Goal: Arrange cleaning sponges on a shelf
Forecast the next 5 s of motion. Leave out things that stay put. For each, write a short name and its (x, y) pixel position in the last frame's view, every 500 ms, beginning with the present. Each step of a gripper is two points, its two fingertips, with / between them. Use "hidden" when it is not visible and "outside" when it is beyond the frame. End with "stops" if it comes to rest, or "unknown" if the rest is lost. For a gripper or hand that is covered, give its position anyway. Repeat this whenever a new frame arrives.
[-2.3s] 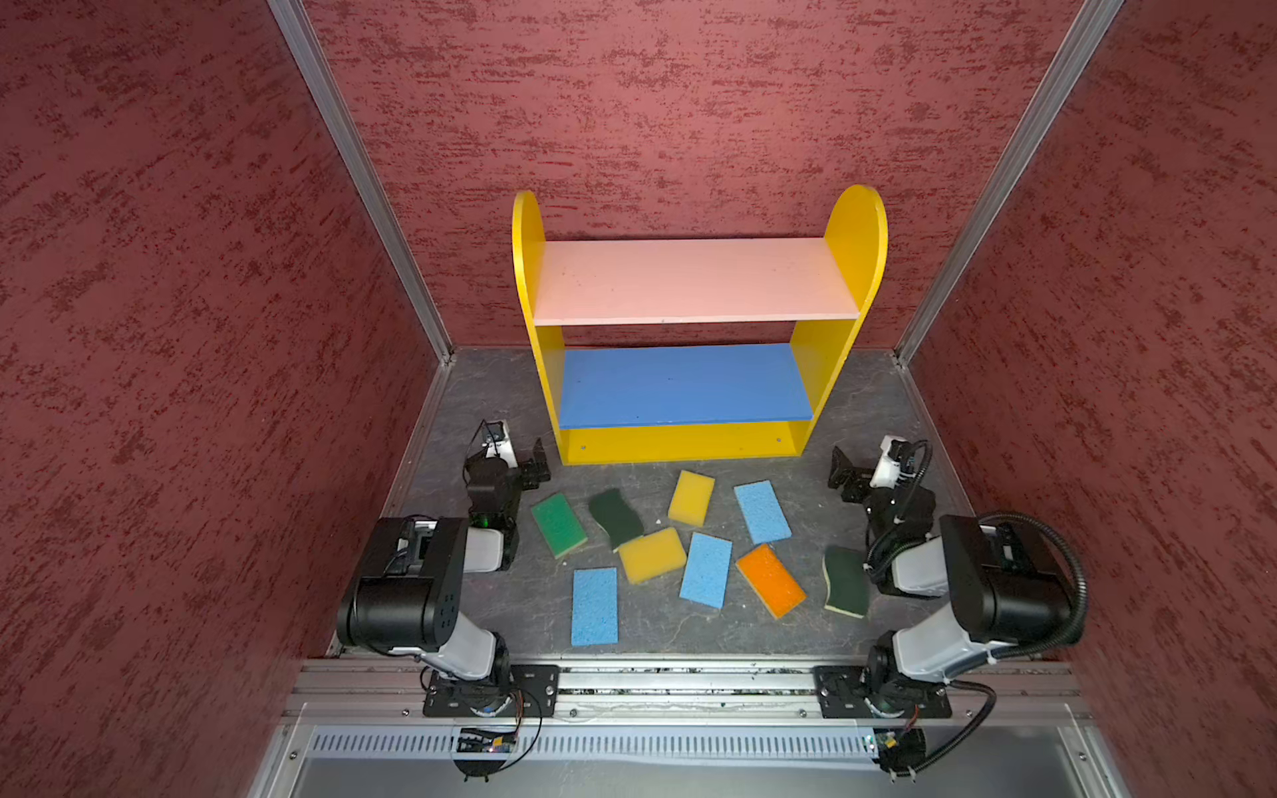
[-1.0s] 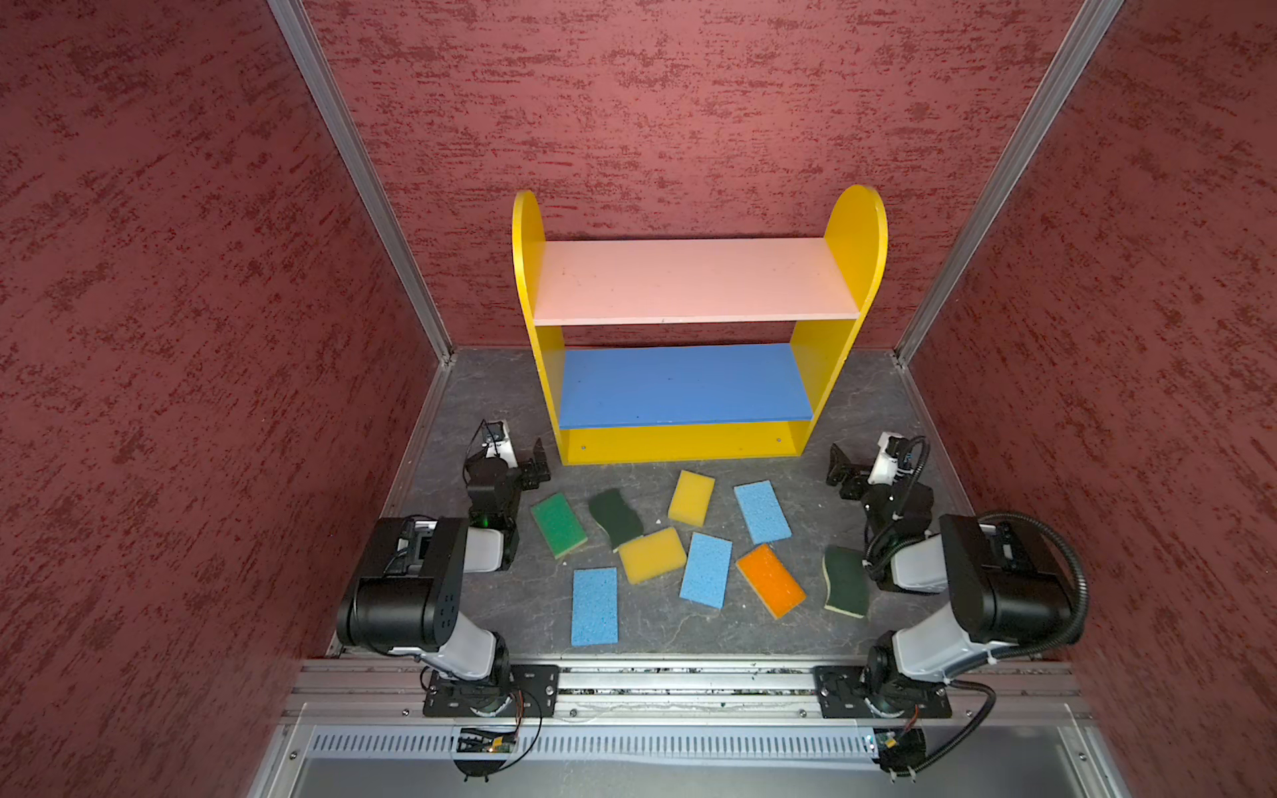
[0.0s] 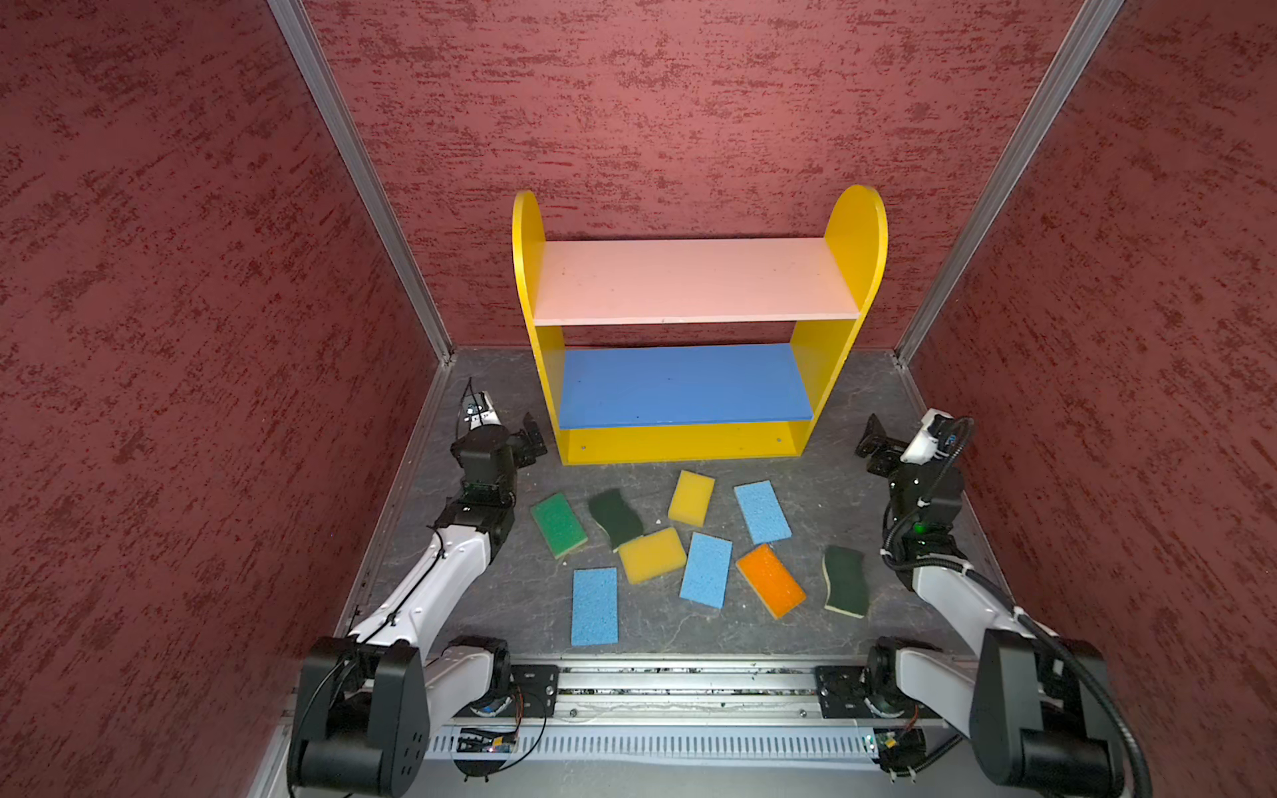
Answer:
robot's left gripper: (478, 432)/(527, 417) (507, 470)/(559, 456) (532, 526)/(585, 514) (537, 571)/(594, 563) (552, 600)/(609, 599) (568, 612)/(623, 614) (566, 621)/(620, 621) (566, 623)/(619, 621) (573, 622)/(622, 622) stops
robot's right gripper: (873, 416)/(923, 432) (868, 428)/(914, 452) (853, 449)/(901, 473) (846, 468)/(893, 493) (838, 472)/(884, 497) stops

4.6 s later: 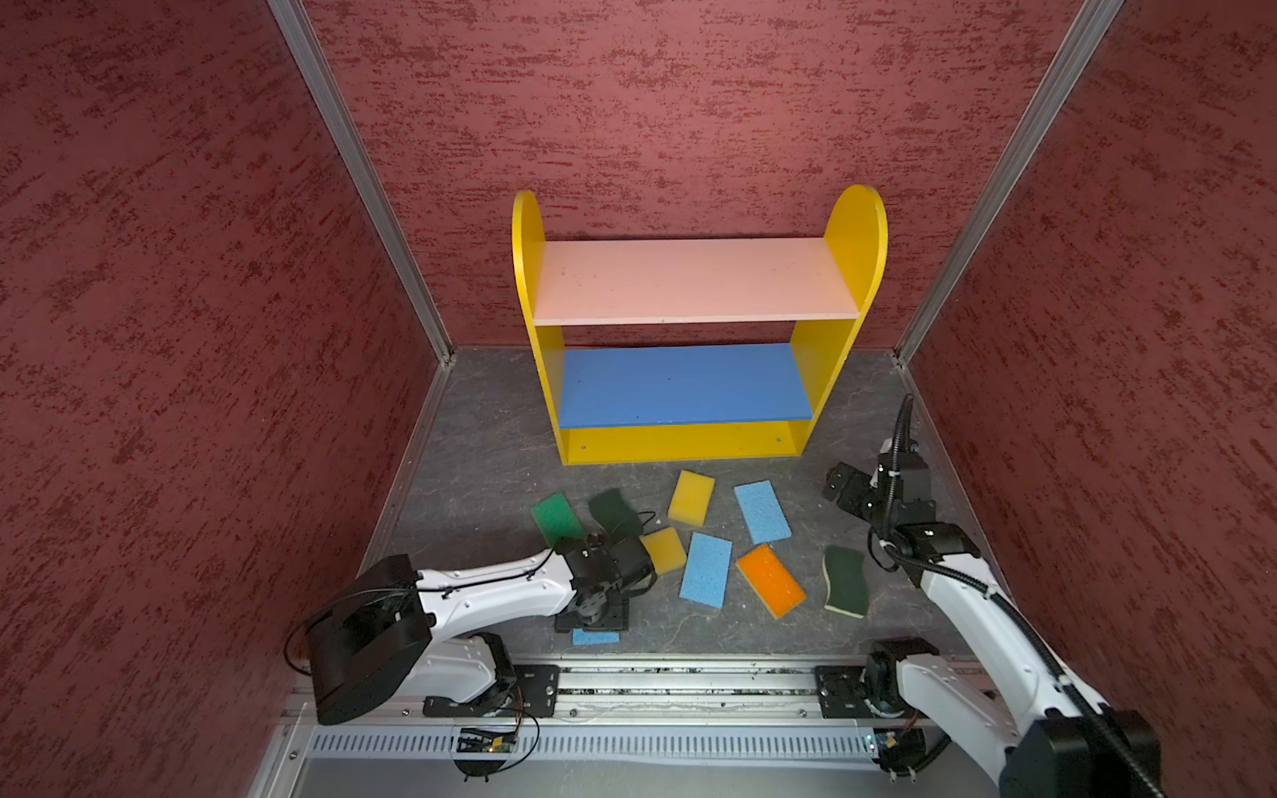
blue sponge: (595, 606) (593, 608) (596, 593) (606, 538) (619, 454) (632, 371) (618, 293) (614, 256) (605, 247) (593, 245) (595, 250)
robot's left gripper: (578, 622)/(617, 622) (578, 621)/(613, 622) (583, 607)/(617, 610) (586, 555)/(623, 560) (583, 473)/(621, 480) (600, 385)/(639, 394) (587, 306)/(630, 314) (594, 270)/(636, 276) (579, 262)/(621, 265) (574, 270)/(615, 271) (573, 276)/(614, 277)
robot's right gripper: (828, 473)/(874, 494) (829, 474)/(874, 495) (828, 475)/(873, 496) (826, 474)/(872, 495) (825, 462)/(870, 482) (826, 459)/(871, 478) (825, 461)/(870, 480) (824, 462)/(870, 481) (820, 446)/(867, 458) (804, 418)/(851, 421) (784, 419)/(832, 416)

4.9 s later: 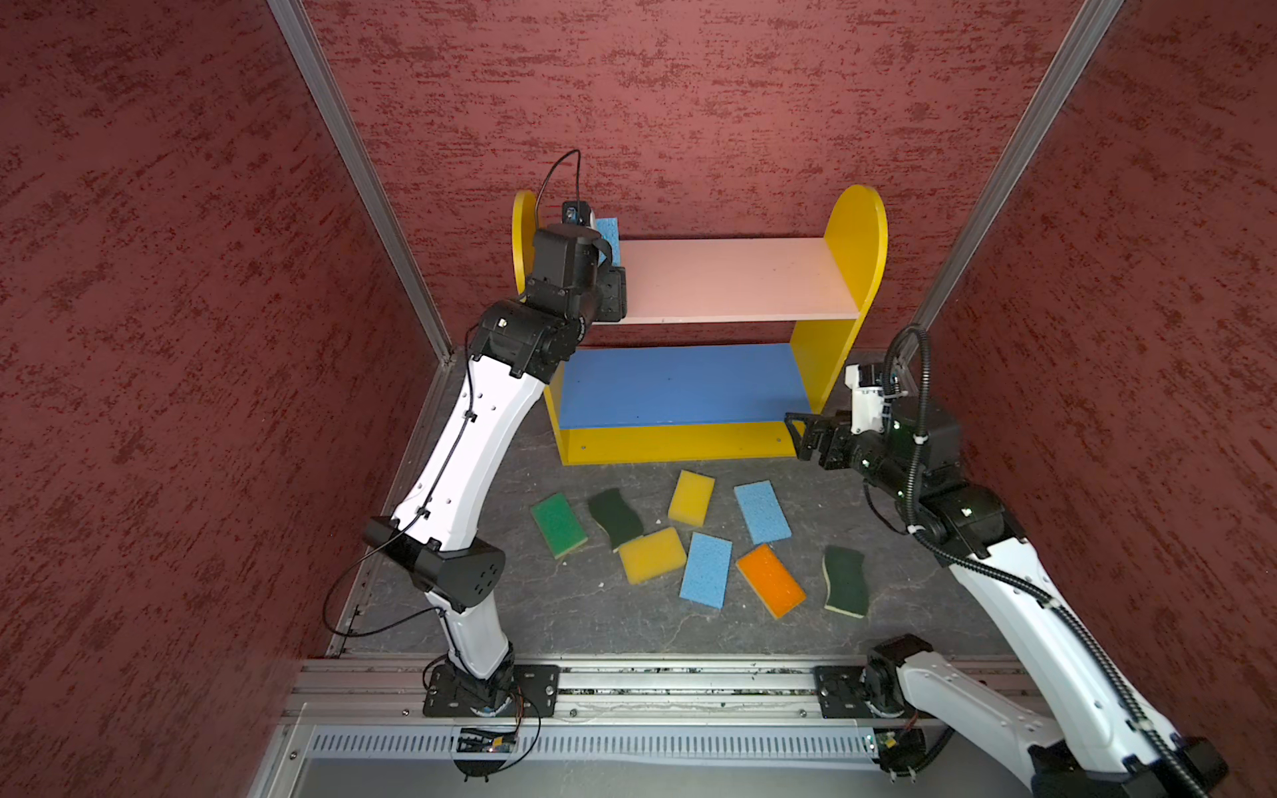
robot's left gripper: (574, 276)/(615, 277) (574, 277)/(616, 277) (571, 278)/(615, 278) (572, 277)/(618, 277) (568, 276)/(617, 275) (573, 272)/(625, 272) (552, 287)/(610, 288) (526, 378)/(581, 376) (530, 451)/(579, 446) (544, 471)/(590, 465) (552, 465)/(595, 458)
robot's right gripper: (786, 417)/(834, 414) (779, 424)/(826, 419) (781, 423)/(829, 418) (787, 421)/(836, 416) (787, 421)/(836, 416) (789, 421)/(838, 416) (791, 421)/(840, 417) (787, 438)/(834, 440) (783, 479)/(829, 490) (765, 503)/(810, 514) (745, 517)/(791, 519)

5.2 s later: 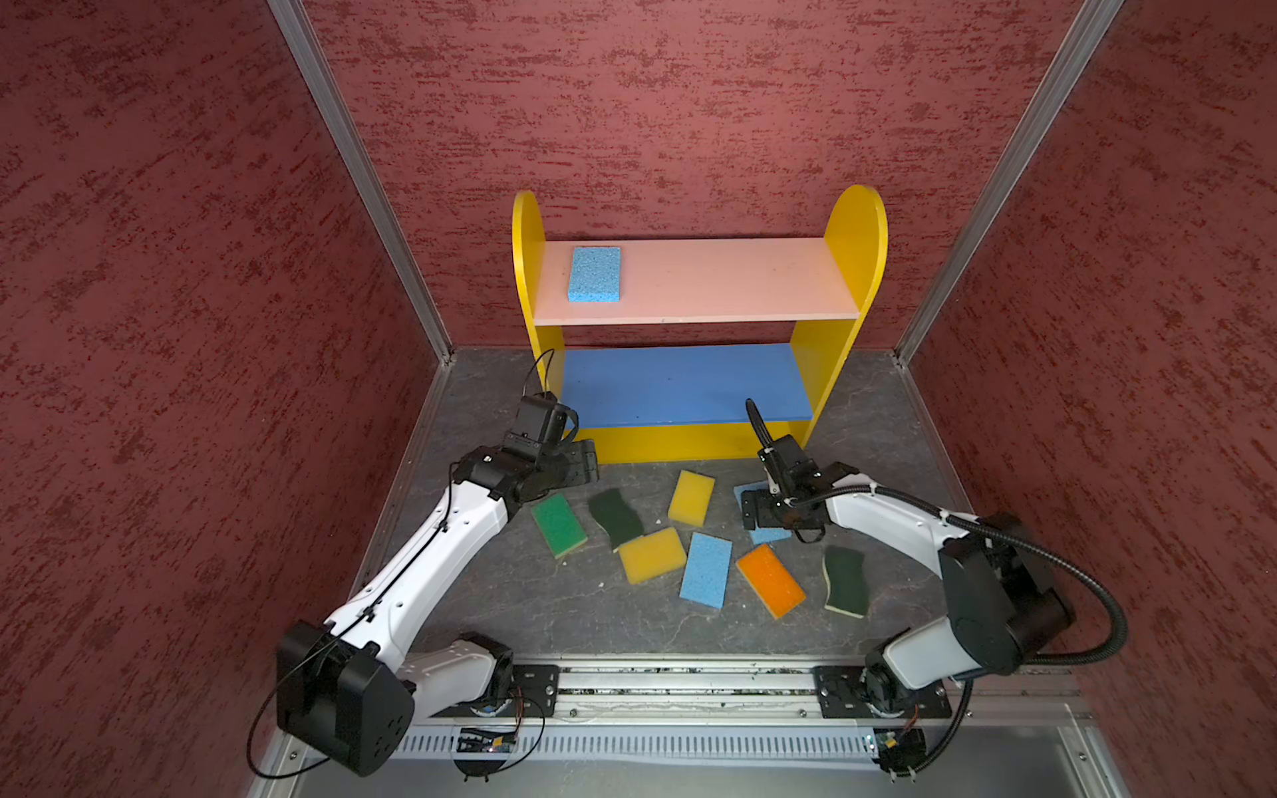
blue sponge: (762, 511) (762, 511) (762, 511) (760, 512) (764, 498) (768, 479) (782, 445) (793, 408) (801, 348) (797, 292) (793, 270)
robot's left gripper: (552, 466)/(594, 459) (554, 468)/(596, 462) (555, 469)/(597, 462) (555, 470)/(597, 464) (553, 468)/(595, 461) (544, 467)/(587, 460) (535, 468)/(580, 461) (530, 470)/(575, 463) (530, 465)/(574, 456) (527, 459)/(572, 450) (528, 454)/(573, 444)
robot's right gripper: (744, 517)/(790, 516) (742, 525)/(788, 520) (742, 526)/(787, 520) (744, 527)/(784, 523) (749, 527)/(782, 524) (750, 496)/(784, 494) (765, 467)/(800, 467) (770, 433)/(805, 433) (782, 376)/(820, 371) (775, 317)/(817, 312) (761, 282)/(803, 278)

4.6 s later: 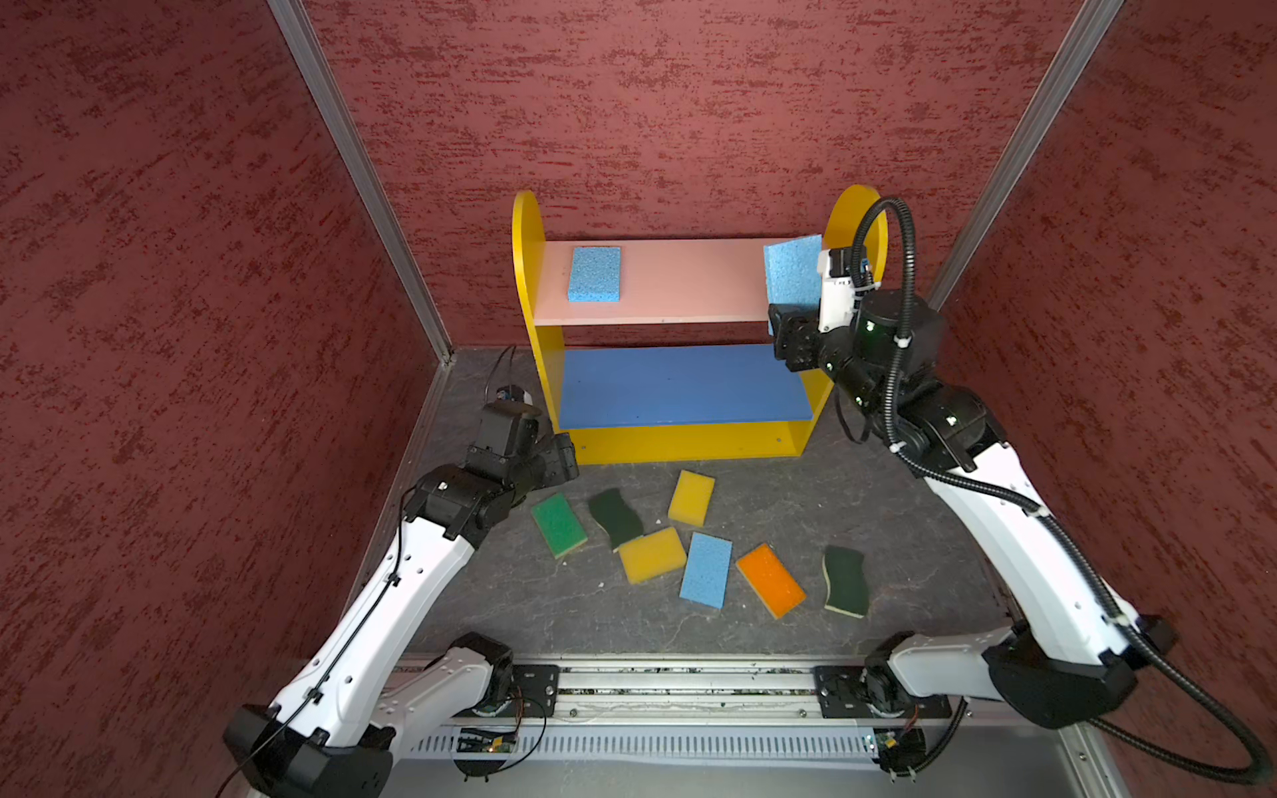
blue sponge: (796, 281) (792, 267) (788, 254) (787, 245) (788, 246) (785, 251) (780, 260) (780, 262) (780, 266) stops
robot's right gripper: (773, 308)/(816, 302) (764, 279)/(806, 275) (777, 270)/(817, 270) (772, 271)/(811, 272) (774, 273)/(813, 274) (772, 276)/(815, 277) (768, 280)/(812, 280) (765, 281)/(814, 282) (763, 282)/(815, 283) (764, 281)/(818, 282) (768, 276)/(825, 276)

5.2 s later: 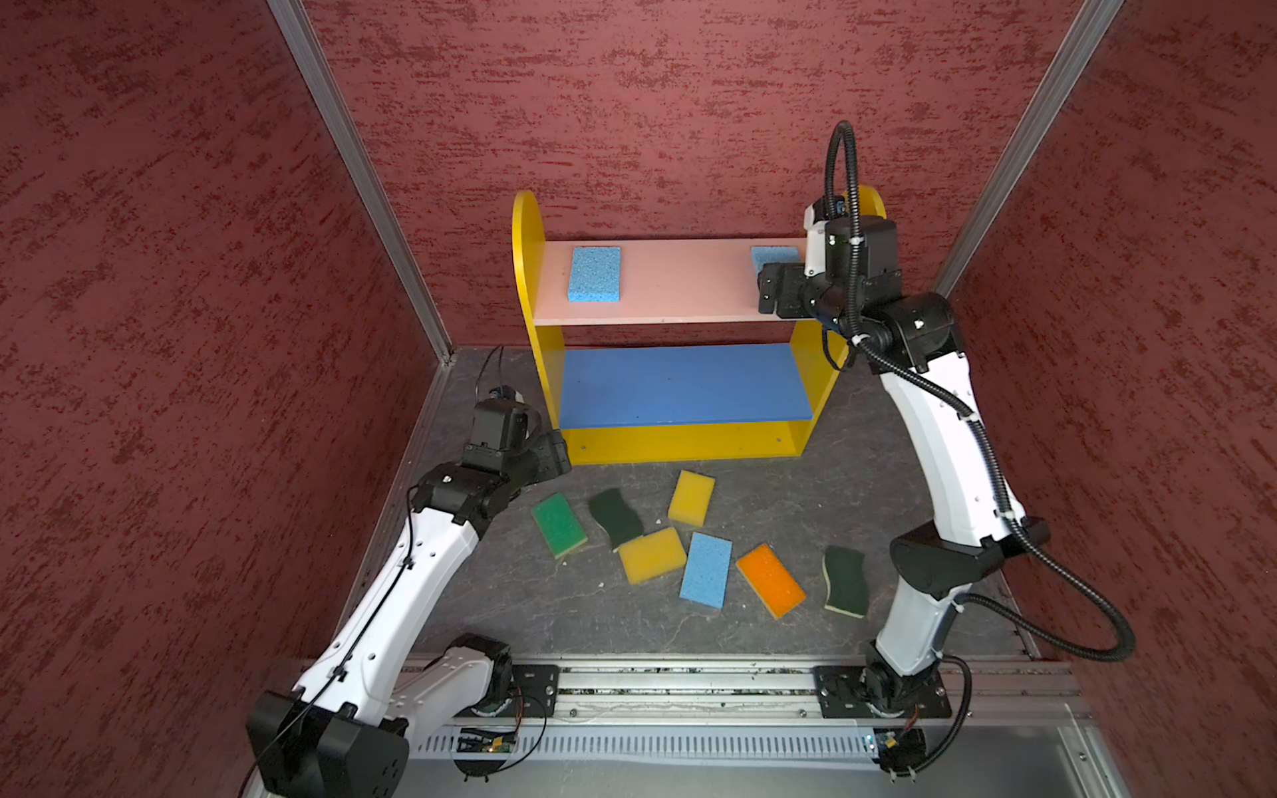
robot's left gripper: (520, 457)/(564, 445) (522, 466)/(569, 459) (562, 500)/(608, 505) (605, 554)/(649, 565) (641, 580)/(686, 593) (674, 593)/(722, 611) (677, 594)/(724, 610) (681, 589)/(728, 602) stops
robot's right gripper: (767, 276)/(825, 275) (779, 316)/(839, 312) (790, 392)/(845, 389) (800, 441)/(851, 448) (796, 478)/(845, 492) (796, 483)/(843, 496) (799, 484)/(846, 499) stops

